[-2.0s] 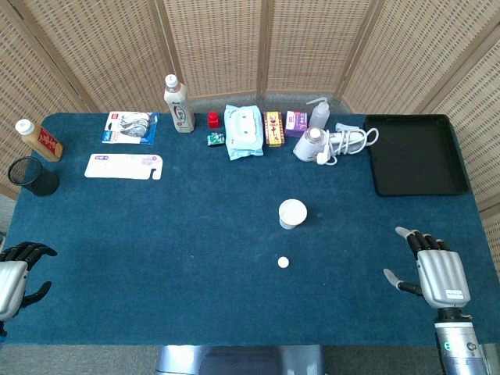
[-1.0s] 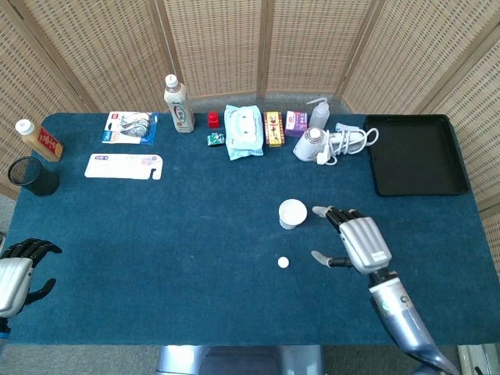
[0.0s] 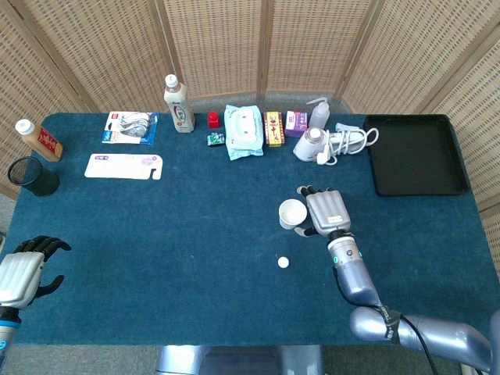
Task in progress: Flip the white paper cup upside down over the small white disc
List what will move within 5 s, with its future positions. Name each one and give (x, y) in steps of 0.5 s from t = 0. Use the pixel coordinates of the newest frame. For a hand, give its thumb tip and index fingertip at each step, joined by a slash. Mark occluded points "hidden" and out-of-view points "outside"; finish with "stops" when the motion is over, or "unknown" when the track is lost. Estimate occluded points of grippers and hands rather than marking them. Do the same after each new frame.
white paper cup: (291, 214) (291, 214) (291, 214) (289, 216) (274, 218) (276, 222) (286, 226) (289, 226) stops
left robot hand: (62, 276)/(70, 249) (60, 278)/(67, 252) (56, 279)/(63, 252) (55, 280)/(62, 252) (54, 278)/(61, 251) (52, 278)/(59, 250) (51, 278)/(57, 250) (49, 279)/(56, 251) stops
right robot hand: (295, 229)/(298, 190) (295, 232)/(298, 195) (291, 227)/(294, 193) (286, 226)/(293, 197) (271, 226)/(281, 203) (277, 233)/(284, 207) (289, 238)/(290, 203) (295, 239)/(294, 205) (287, 243)/(284, 209) (279, 245)/(275, 212) (277, 240)/(277, 215)

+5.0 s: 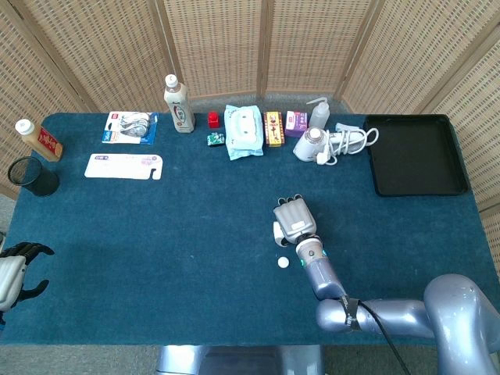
white paper cup: (290, 228) (280, 231) (271, 240) (273, 250) (273, 252) (275, 254) (279, 256) (279, 262) stops
right robot hand: (277, 240)/(277, 215) (269, 237)/(274, 217) (263, 243)/(269, 225) (266, 252)/(270, 233) (267, 254)/(271, 236) (269, 258)/(272, 238) (277, 260)/(279, 231) (281, 265)/(282, 224) (291, 251)/(293, 217) (320, 228)/(327, 207) (353, 230)/(364, 209)

